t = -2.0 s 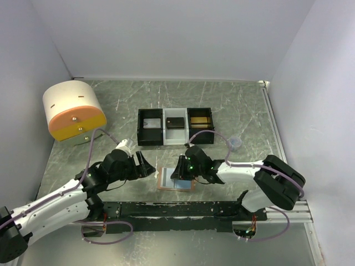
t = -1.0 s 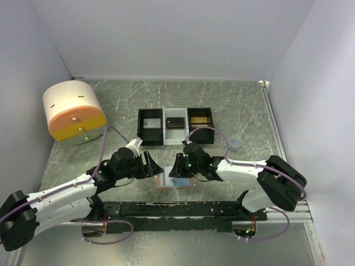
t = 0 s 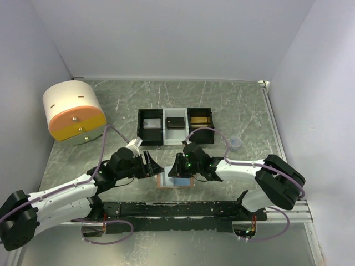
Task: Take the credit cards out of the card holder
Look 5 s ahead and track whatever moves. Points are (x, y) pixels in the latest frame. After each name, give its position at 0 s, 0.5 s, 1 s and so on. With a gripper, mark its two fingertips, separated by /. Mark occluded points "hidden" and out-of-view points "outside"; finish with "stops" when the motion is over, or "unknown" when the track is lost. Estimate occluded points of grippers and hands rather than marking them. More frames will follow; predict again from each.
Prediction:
robot's left gripper: (155, 171)/(163, 170) (156, 174)/(164, 173) (155, 174)/(162, 173) (142, 170)/(149, 167) (134, 171)/(146, 166) (134, 171)/(145, 166) (136, 172)/(147, 167) (131, 172)/(142, 167) (132, 173)/(143, 168) (137, 173)/(149, 169) (137, 171)/(148, 166)
robot's right gripper: (169, 175)/(172, 175) (172, 176)/(173, 176) (170, 177)/(173, 177) (162, 175)/(171, 173) (160, 177)/(172, 174) (160, 176)/(171, 173) (161, 175)/(172, 173) (157, 175)/(170, 172) stops

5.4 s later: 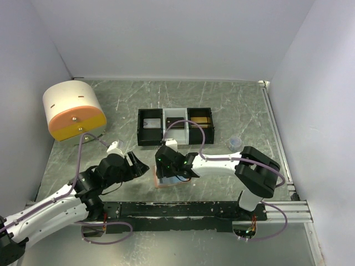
silver credit card: (165, 176) (163, 176) (163, 175) (163, 175) (164, 175) (165, 175) hidden hidden hidden (176, 174) (176, 174)
robot's left gripper: (137, 171)/(148, 167) (145, 174)/(154, 172) (151, 178)/(158, 176) (155, 179)/(161, 179) (156, 180)/(161, 180) (157, 180)/(160, 179) (158, 178)/(163, 178) (166, 174)/(173, 173) (168, 175)/(177, 175) (171, 178)/(180, 177) (165, 173)/(174, 173)
robot's right gripper: (157, 174)/(168, 172) (156, 173)/(165, 172) (157, 172)/(166, 171) (157, 172)/(165, 172) (157, 172)/(165, 172) (157, 172)/(165, 172) (159, 171)/(170, 171) (175, 160)/(187, 161) (182, 165)/(192, 167) (180, 166)/(189, 167) (179, 168)/(184, 169)

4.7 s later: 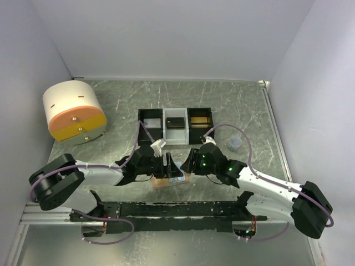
robot's left gripper: (173, 175)/(183, 175) (161, 174)/(171, 173) (153, 169)/(163, 165) (155, 173)/(166, 171) (167, 174)/(173, 173) (166, 176)/(172, 174) (168, 176)/(172, 174) (168, 176)/(172, 175) (168, 176)/(172, 175) (167, 176)/(171, 175) (166, 176)/(168, 175)
robot's right gripper: (181, 167)/(189, 168) (177, 170)/(180, 170) (174, 167)/(178, 167) (180, 172)/(184, 172) (180, 172)/(184, 172) (179, 174)/(183, 174) (179, 173)/(183, 173) (179, 173)/(183, 173) (174, 170)/(178, 169) stops

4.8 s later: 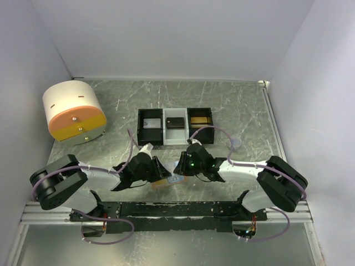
silver credit card: (174, 173) (173, 173) (173, 173) (172, 173) (171, 174) (171, 174) (171, 174) (167, 173) (169, 174) (171, 174) (167, 172)
robot's left gripper: (167, 176)/(171, 174) (168, 175)/(168, 175) (170, 175)/(171, 175) (168, 175)/(168, 175) (165, 176)/(165, 176) (165, 176)/(166, 175) (166, 175)/(166, 175) (163, 175)/(163, 175) (164, 175)/(164, 175) stops

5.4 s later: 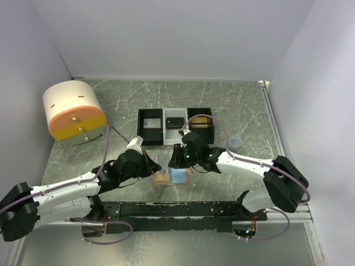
silver credit card: (163, 171) (154, 166) (156, 167) (159, 168) (163, 169) (165, 169) (166, 168) (167, 165) (165, 157) (162, 149) (158, 141)
robot's left gripper: (160, 167)/(160, 167) (152, 168)/(152, 168) (154, 169)/(154, 169) (156, 170)/(156, 170) (161, 172)/(161, 172) (160, 170)/(160, 170) (163, 170)/(163, 170) (159, 169)/(163, 172) (140, 160)/(155, 162) (118, 144)/(136, 143) (98, 138)/(116, 134)
robot's right gripper: (169, 165)/(173, 165) (167, 172)/(171, 172) (170, 168)/(174, 167) (172, 164)/(177, 164) (167, 166)/(169, 164) (167, 169)/(167, 168) (168, 169)/(168, 169) (169, 169)/(169, 168) (170, 157)/(170, 157) (165, 155)/(166, 155) (159, 143)/(159, 143)

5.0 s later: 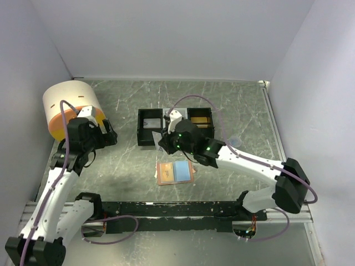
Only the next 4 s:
silver credit card: (158, 141) hidden hidden hidden hidden hidden hidden hidden (152, 122)
robot's right gripper: (159, 143)/(159, 143) (148, 130)/(148, 129) (151, 125)/(151, 124) (153, 123)/(153, 122) (152, 121)/(153, 121) (152, 124)/(153, 119) (154, 126)/(156, 119) (150, 123)/(155, 115) (167, 137)/(179, 130)

